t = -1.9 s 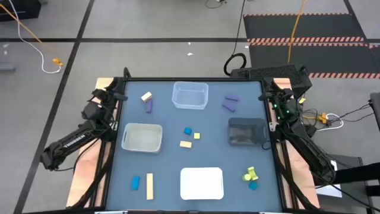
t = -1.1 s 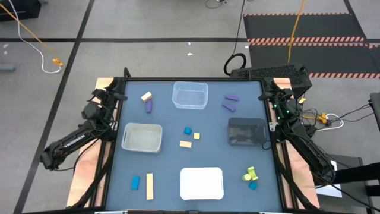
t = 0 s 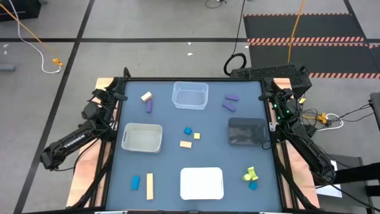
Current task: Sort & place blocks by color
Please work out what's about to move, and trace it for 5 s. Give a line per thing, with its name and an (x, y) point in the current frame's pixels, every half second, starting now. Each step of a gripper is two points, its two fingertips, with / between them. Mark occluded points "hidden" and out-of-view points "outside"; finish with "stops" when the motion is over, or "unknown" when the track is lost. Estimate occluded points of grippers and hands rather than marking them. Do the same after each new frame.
robot's right gripper: (264, 83)/(270, 83) (264, 83)/(270, 83) (264, 81)/(267, 81) (255, 87)/(255, 87) (259, 84)/(260, 81) (251, 77)/(254, 73) (238, 76)/(242, 73) (226, 79)/(230, 73) (227, 86)/(232, 79) (229, 98)/(232, 92) (228, 99)/(231, 93)

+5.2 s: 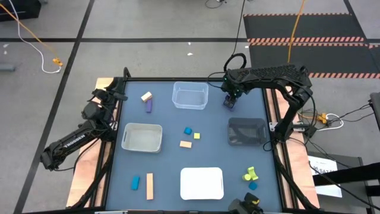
purple block: (232, 97) (230, 98) (213, 70) (207, 79) (205, 96) hidden hidden hidden hidden (239, 133) (239, 133)
robot's right gripper: (228, 100)/(231, 95) (229, 94)/(230, 92) (211, 68)/(212, 66) (205, 72)/(205, 70) (219, 113)/(220, 112) (241, 126)/(243, 125) (238, 130)/(242, 127) (232, 162)/(237, 160) (239, 178)/(245, 178) (240, 176)/(250, 175) (242, 176)/(251, 175)

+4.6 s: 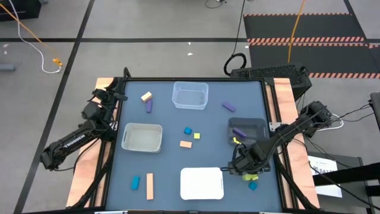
lime green cylinder: (246, 177) (246, 177) (245, 178) (228, 178) (218, 150) (212, 136) (208, 127) (201, 132) (198, 151) (200, 166) (200, 174)
white tray: (202, 184) (202, 184) (202, 184) (198, 183) (194, 182) stops
robot's left gripper: (118, 77)/(122, 78) (118, 77)/(122, 78) (118, 77)/(122, 78) (118, 77)/(122, 78) (118, 77)/(122, 78) (118, 77)/(122, 78) (118, 77)/(122, 78) (126, 80)/(128, 82) (129, 82)/(128, 83) (137, 91)/(134, 92) (142, 100)/(137, 100)
robot's right gripper: (241, 175)/(251, 174) (242, 176)/(252, 175) (239, 180)/(245, 179) (224, 181)/(227, 180) (217, 151)/(219, 149) (207, 121)/(208, 117) (208, 122)/(208, 117) (197, 135)/(198, 131) (197, 154)/(197, 152) (199, 170)/(199, 167) (198, 177)/(199, 175)

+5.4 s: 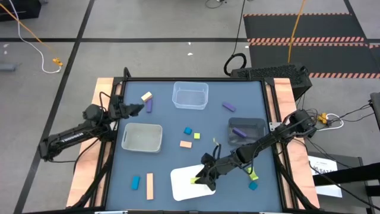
lime green cylinder: (197, 181) (198, 192) stops
plain wooden block: (146, 96) (146, 96) (146, 96) (146, 96) hidden hidden hidden (146, 97) (157, 89) (165, 95) (167, 113)
robot's left gripper: (144, 106)/(139, 106) (144, 107)/(140, 106) (140, 103)/(135, 106) (150, 92)/(147, 97) (160, 90)/(165, 94) (142, 93)/(148, 97) (143, 92)/(149, 96) (144, 95)/(150, 99) (152, 90)/(156, 92) (179, 89)/(181, 92) (183, 95)/(183, 99)
robot's right gripper: (195, 182)/(195, 178) (194, 182)/(194, 175) (195, 161)/(194, 153) (201, 139)/(202, 131) (215, 128)/(218, 121) (217, 115)/(221, 109) (216, 106)/(220, 100) (216, 106)/(220, 100) (216, 104)/(221, 98) (216, 99)/(221, 94) (214, 98)/(219, 93)

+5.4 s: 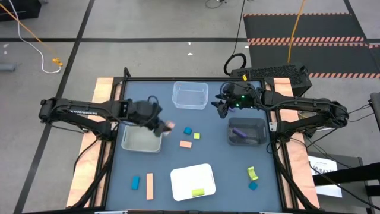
plain wooden block: (169, 127) (159, 130) (149, 134) (140, 137) stops
purple block: hidden hidden hidden (148, 107) hidden hidden hidden hidden (173, 100) (186, 100) (190, 110)
robot's left gripper: (168, 127)/(170, 129) (140, 132)/(145, 134) (139, 131)/(147, 135) (149, 130)/(157, 132) (147, 103)/(155, 105) (143, 102)/(151, 103) (144, 108)/(152, 110) (148, 108)/(151, 109) (176, 102)/(178, 103) (186, 100)/(186, 103) (190, 113)/(191, 116)
robot's right gripper: (211, 102)/(215, 96) (207, 109)/(210, 103) (207, 117)/(209, 111) (206, 116)/(208, 110) (204, 112)/(206, 106) (204, 112)/(206, 106) (204, 112)/(206, 106) (204, 112)/(206, 106) (205, 113)/(207, 106) (205, 109)/(206, 103) (204, 110)/(204, 102)

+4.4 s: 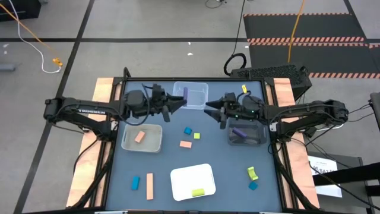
purple block: (185, 97) (189, 110) (195, 112) (195, 112) (195, 112) (197, 110) (227, 124) (237, 134) (237, 137) (236, 141) (236, 141)
robot's left gripper: (185, 98)/(186, 101) (189, 112)/(190, 114) (194, 113)/(195, 116) (194, 113)/(195, 115) (194, 113)/(195, 115) (194, 112)/(196, 117) (189, 115)/(193, 121) (182, 138)/(185, 144) (153, 178)/(157, 183) (129, 178)/(139, 181) (130, 180)/(140, 182)
robot's right gripper: (204, 110)/(206, 104) (205, 109)/(205, 102) (197, 111)/(197, 104) (195, 112)/(195, 106) (193, 112)/(193, 110) (195, 110)/(195, 108) (226, 128)/(227, 126) (244, 140)/(246, 137) (242, 143)/(248, 135) (241, 142)/(247, 134) (240, 140)/(246, 132)

